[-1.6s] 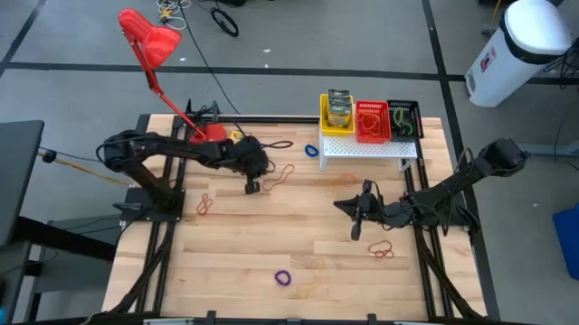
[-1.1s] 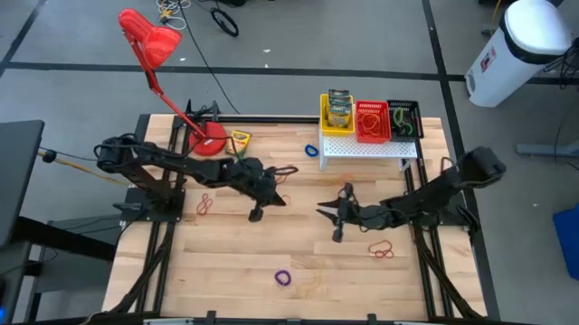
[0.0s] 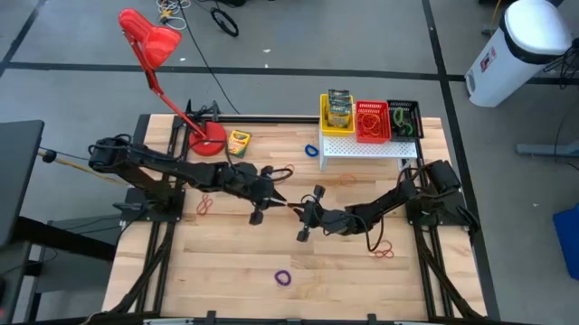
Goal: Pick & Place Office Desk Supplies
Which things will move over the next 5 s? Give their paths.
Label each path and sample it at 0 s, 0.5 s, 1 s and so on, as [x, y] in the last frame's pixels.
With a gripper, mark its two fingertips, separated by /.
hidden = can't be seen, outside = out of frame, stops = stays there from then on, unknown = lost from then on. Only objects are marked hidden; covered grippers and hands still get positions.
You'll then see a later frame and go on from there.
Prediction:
orange rubber band: [289, 205] [306, 189] [323, 172] [338, 155] [354, 138] [369, 120] [368, 121] [370, 123] hidden hidden [372, 124]
robot's left gripper: [286, 200]/[285, 204] [267, 188]/[268, 194] [256, 181]/[256, 184] [256, 181]/[256, 184] [256, 181]/[256, 184] [256, 181]/[256, 184] [256, 181]/[256, 184] [256, 181]/[256, 184] [256, 181]/[256, 184] [256, 180]/[256, 183] [261, 185]/[261, 187]
robot's right gripper: [288, 205]/[288, 204] [289, 204]/[289, 204] [321, 163]/[321, 163] [364, 118]/[364, 118] [379, 113]/[380, 112] [379, 114]/[387, 112] [383, 113]/[395, 111] [378, 119]/[393, 117] [365, 123]/[377, 118] [365, 129]/[366, 129] [331, 174]/[331, 173]

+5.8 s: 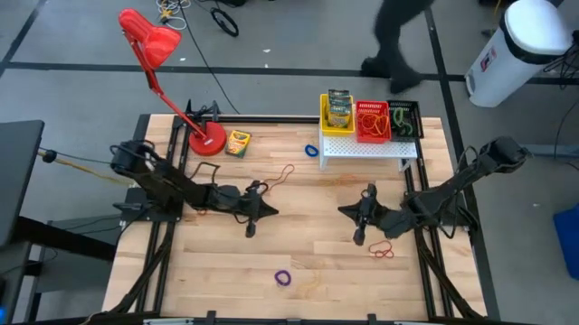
red rubber band: [381, 249] hidden hidden hidden hidden [344, 149] [362, 129] [367, 125] stops
robot's left gripper: [278, 212]/[278, 212] [284, 209]/[284, 210] [284, 210]/[284, 210] [282, 208]/[282, 208] [272, 199]/[272, 200] [268, 199]/[268, 200] [268, 201]/[268, 201] [268, 201]/[268, 201] [268, 205]/[268, 205] [268, 210]/[267, 211] [259, 192]/[259, 193]
robot's right gripper: [338, 208]/[338, 208] [364, 243]/[365, 238] [380, 258]/[381, 249] [378, 254]/[379, 252] [352, 230]/[352, 230] [370, 140]/[370, 140] [380, 111]/[380, 111] [367, 119]/[372, 116] [367, 128]/[373, 123] [339, 170]/[340, 168] [334, 187]/[335, 186]

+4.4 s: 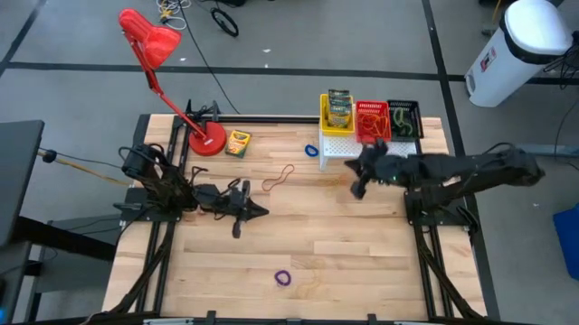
red rubber band: [204, 204] hidden hidden hidden hidden [269, 212] [289, 218] [303, 201] [305, 200] stops
robot's left gripper: [269, 211]/[269, 212] [259, 195]/[259, 195] [238, 188]/[239, 192] [202, 204]/[206, 207] [204, 206]/[207, 209] [241, 208]/[241, 208] [289, 213]/[289, 214] [303, 199]/[303, 199] [308, 196]/[308, 196] [308, 200]/[308, 200] [299, 196]/[300, 202]
robot's right gripper: [345, 161]/[346, 160] [333, 185]/[333, 184] [336, 189]/[337, 188] [336, 188]/[336, 188] [336, 188]/[336, 188] [336, 188]/[336, 188] [335, 194]/[335, 193] [329, 199]/[330, 193] [314, 199]/[315, 189] [309, 195]/[310, 190] [310, 195]/[310, 195]

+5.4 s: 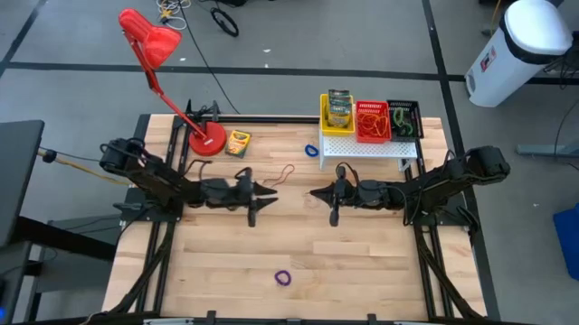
red rubber band: [308, 198] [319, 172] hidden [379, 102] hidden hidden [370, 122] stops
robot's left gripper: [278, 191]/[278, 197] [258, 175]/[259, 180] [261, 182]/[262, 183] stops
robot's right gripper: [310, 193]/[310, 193] [317, 174]/[317, 174] [352, 119]/[352, 119] [376, 98]/[376, 98] [378, 98]/[379, 98] [372, 110]/[374, 109] [366, 111]/[379, 107] [336, 155]/[337, 154] [329, 204]/[329, 204] [331, 191]/[336, 190] [337, 188]/[344, 185]

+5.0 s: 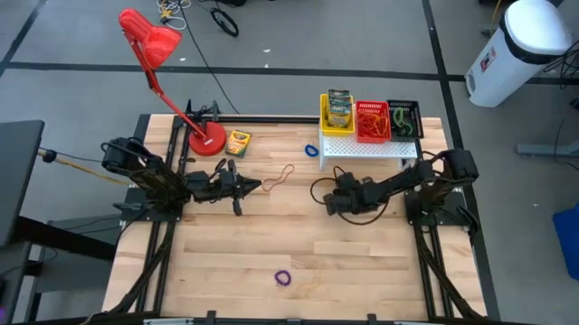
robot's right gripper: [337, 188]/[344, 185] [337, 190]/[338, 190] [335, 188]/[338, 187] [337, 184]/[343, 182] [337, 185]/[343, 181] [338, 185]/[341, 184] [344, 202]/[344, 202] [343, 215]/[345, 213] [342, 211]/[349, 205] [343, 207]/[343, 207] [349, 166]/[349, 166]

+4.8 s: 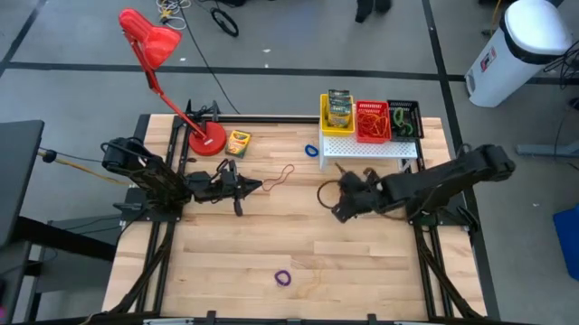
robot's right gripper: [340, 193]/[340, 192] [365, 128]/[365, 128] [370, 120]/[373, 118] [362, 118]/[371, 113] [325, 171]/[325, 171] [322, 204]/[323, 204] [304, 248]/[304, 246] [318, 265]/[318, 253] [318, 262]/[318, 258] [318, 257]/[318, 257] [315, 255]/[315, 255]

